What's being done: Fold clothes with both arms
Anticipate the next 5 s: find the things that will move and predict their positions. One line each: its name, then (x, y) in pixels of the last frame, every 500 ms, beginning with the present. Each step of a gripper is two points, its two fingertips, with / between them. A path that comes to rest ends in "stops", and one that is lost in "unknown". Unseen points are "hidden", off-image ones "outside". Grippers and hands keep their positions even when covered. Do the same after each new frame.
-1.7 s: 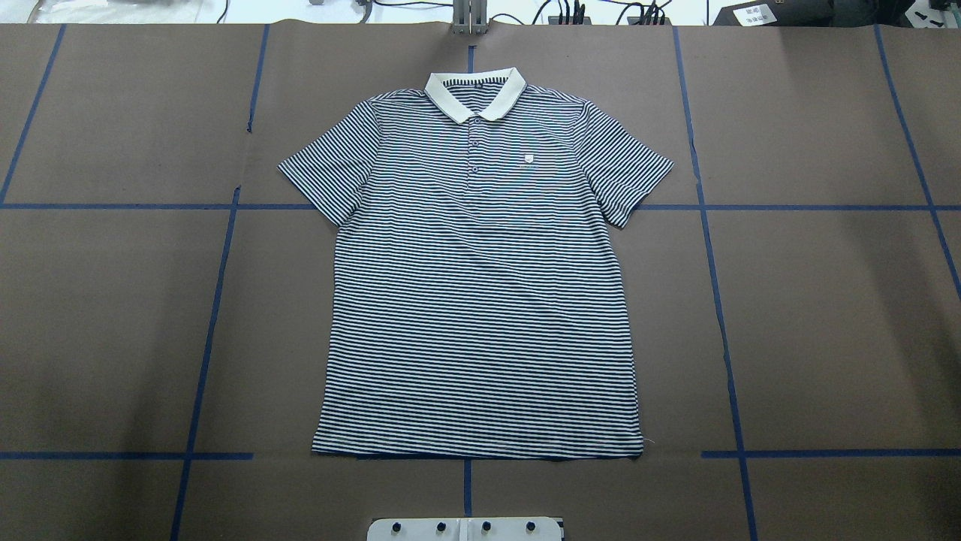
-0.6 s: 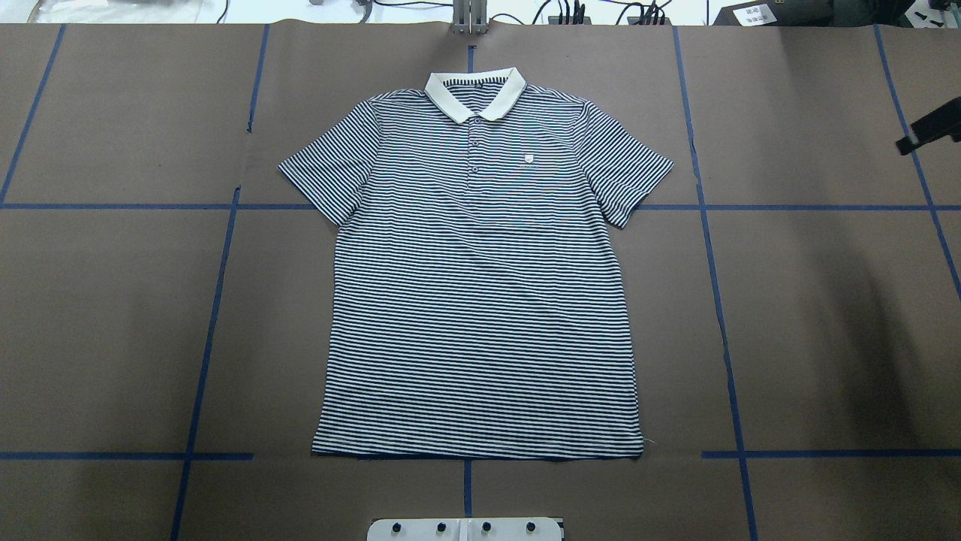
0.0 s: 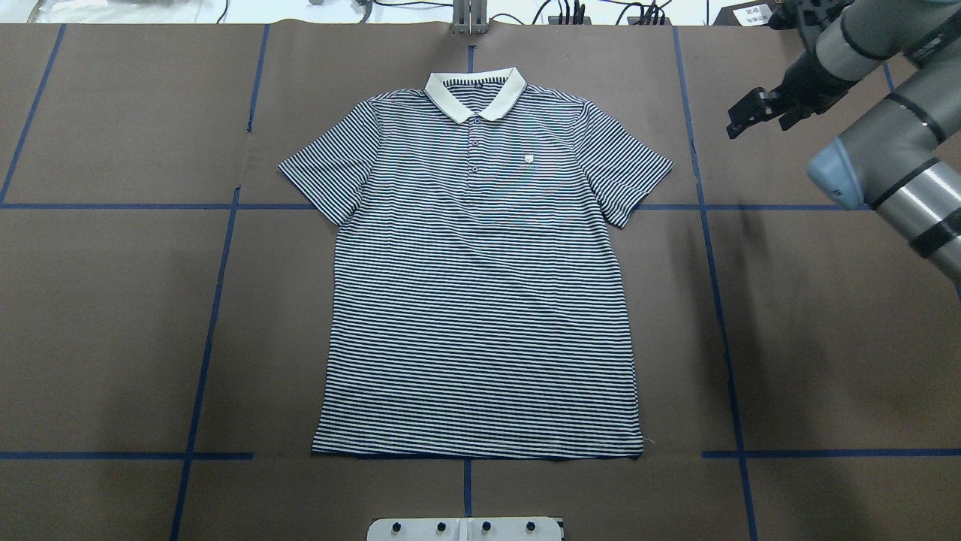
robot's left gripper: outside outside outside outside outside outside outside outside outside outside (20, 73)/(76, 84)
robot's right gripper: (728, 137)/(776, 129) (647, 145)/(694, 143) (640, 154)/(687, 151) (643, 166)/(687, 164) (643, 172)/(681, 169) (652, 171)/(665, 170) (644, 160)/(644, 160) (575, 173)/(576, 173) (521, 150)/(522, 150) (518, 142)/(534, 140) (515, 122)/(565, 124)

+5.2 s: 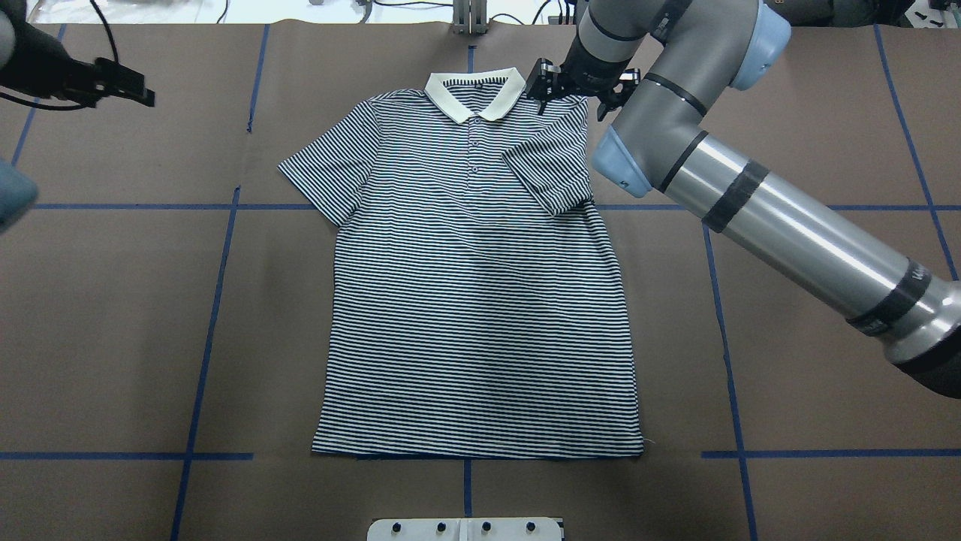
robot's left gripper: (96, 100)/(150, 101) (222, 159)/(274, 154) (267, 169)/(317, 165) (268, 169)/(316, 166) (271, 167)/(311, 165) (299, 161)/(299, 161) (314, 136)/(315, 136) (387, 131)/(388, 130) (404, 138)/(428, 130) (387, 144)/(438, 128) (283, 188)/(340, 180)
robot's right gripper: (540, 114)/(594, 118) (618, 121)/(674, 117) (629, 126)/(684, 122) (629, 126)/(684, 122) (629, 126)/(684, 122) (628, 126)/(684, 122) (629, 126)/(684, 123) (626, 124)/(682, 120) (626, 123)/(681, 120) (624, 130)/(680, 131) (620, 231)/(677, 237)

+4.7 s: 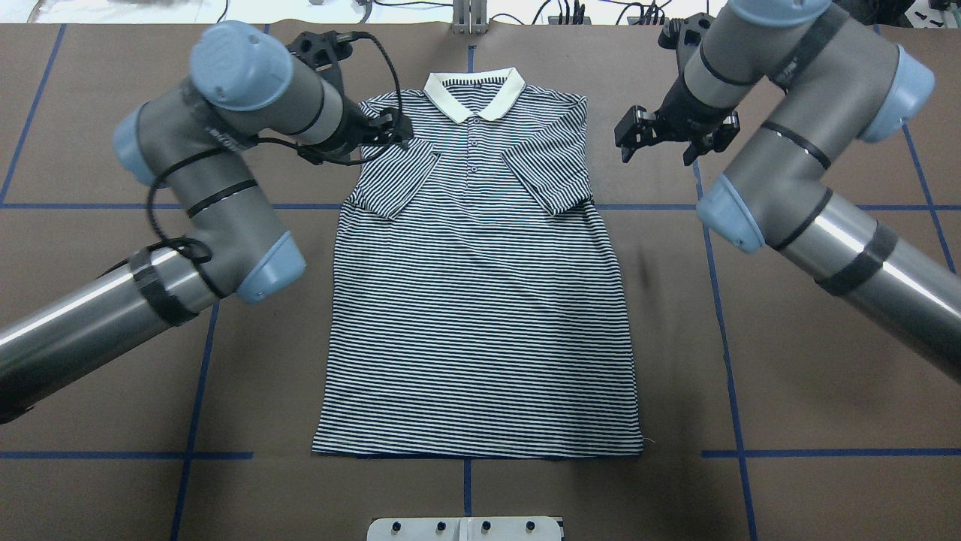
robot's left gripper: (353, 158)/(405, 145) (245, 209)/(303, 203) (210, 238)/(270, 232) (210, 241)/(270, 235) (211, 241)/(271, 235) (212, 241)/(272, 235) (214, 241)/(274, 235) (237, 277)/(296, 265) (294, 395)/(348, 372) (305, 455)/(358, 430) (307, 457)/(357, 433)
robot's right gripper: (625, 159)/(681, 162) (610, 290)/(667, 297) (599, 424)/(658, 432) (603, 441)/(662, 448) (608, 434)/(665, 442) (617, 438)/(652, 443) (628, 438)/(633, 439) (625, 430)/(627, 430) (623, 417)/(624, 417) stops

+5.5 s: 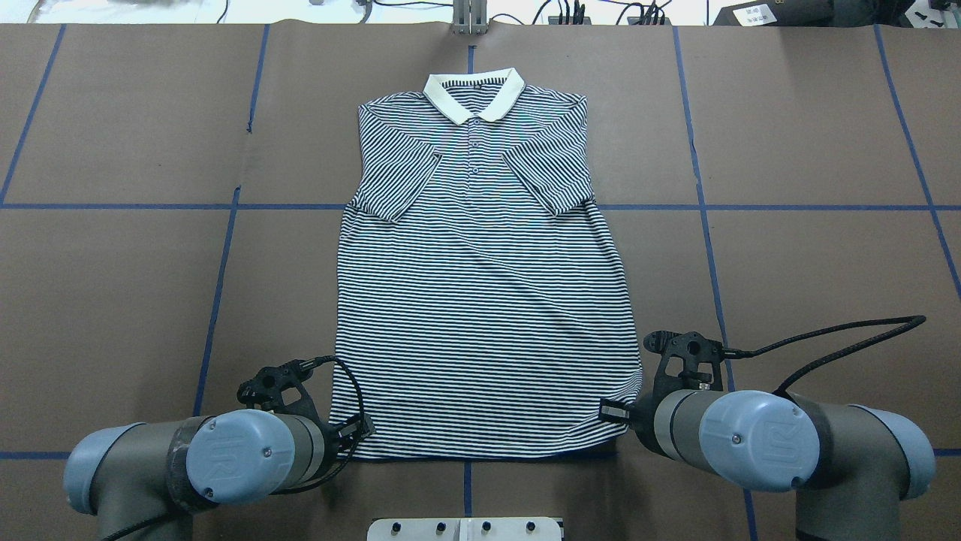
striped polo shirt: (480, 280) (480, 280) (480, 280) (480, 280) (476, 300) (469, 331) (463, 348) (459, 315) (456, 281) (453, 261) (453, 257)
robot's left gripper: (313, 455)/(360, 432) (317, 452)/(359, 433) (337, 444)/(341, 442) (340, 444)/(341, 444) (345, 508)/(346, 508) outside (300, 488)/(301, 487) (289, 345)/(290, 345) (289, 239)/(290, 239) (285, 214)/(286, 214) (295, 208)/(296, 208)
robot's right gripper: (621, 413)/(623, 413) (622, 413)/(623, 413) (622, 413)/(623, 413) (621, 413)/(623, 413) (631, 437)/(633, 437) (649, 502)/(651, 502) (619, 403)/(621, 403) (590, 267)/(591, 267) (579, 195)/(580, 196) (589, 168)/(591, 168) (577, 152)/(578, 152)

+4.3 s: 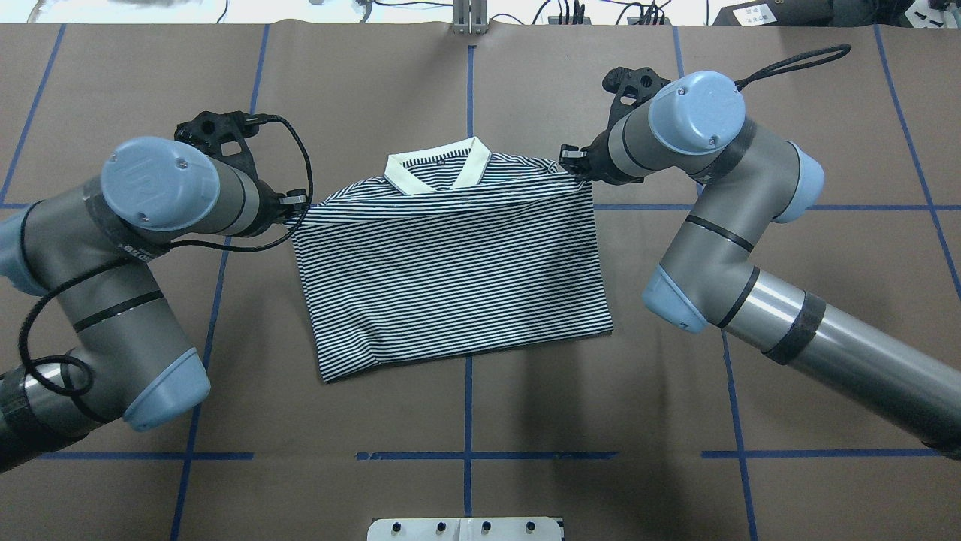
robot's left gripper: (282, 217)/(283, 216) (291, 212)/(292, 211) (293, 202)/(295, 202) (284, 190)/(285, 190) (279, 185)/(280, 185) (290, 182)/(291, 182) (294, 181)/(299, 180) (274, 190)/(326, 176) (278, 192)/(336, 174) (286, 191)/(345, 173) (289, 191)/(348, 172)
robot's right gripper: (579, 177)/(580, 178) (588, 159)/(589, 159) (569, 150)/(571, 150) (567, 153)/(569, 153) (565, 154)/(566, 154) (562, 153)/(563, 153) (553, 151)/(559, 152) (539, 160)/(584, 170) (576, 222)/(628, 234) (576, 275)/(628, 284) (570, 293)/(620, 300)

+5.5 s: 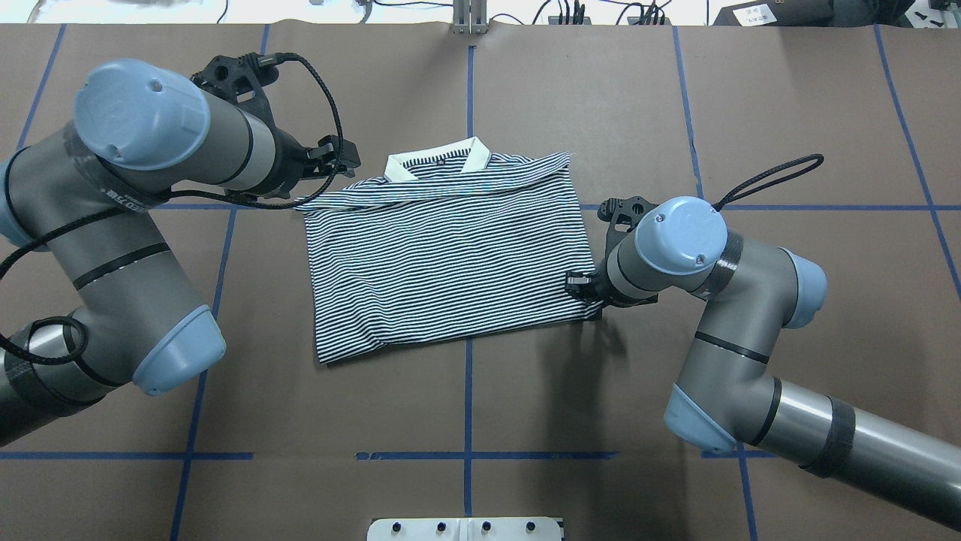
striped polo shirt: (452, 251) (456, 258) (493, 300) (533, 347) (557, 374) (557, 374) (557, 374) (557, 374) (557, 374) (557, 372) (538, 361)
robot's left gripper: (290, 190)/(349, 170) (292, 189)/(351, 170) (293, 189)/(352, 170) (303, 208)/(362, 191) (353, 329)/(408, 300) (372, 420)/(421, 383) (374, 421)/(420, 386) (373, 416)/(417, 383) (389, 401)/(402, 392) (394, 386)/(394, 385) (369, 320)/(370, 320)
robot's right gripper: (583, 300)/(601, 303) (601, 313)/(602, 313) (663, 404)/(665, 404) (687, 495)/(701, 496) (631, 377)/(685, 389) (614, 311)/(676, 329) (612, 304)/(674, 323) stops

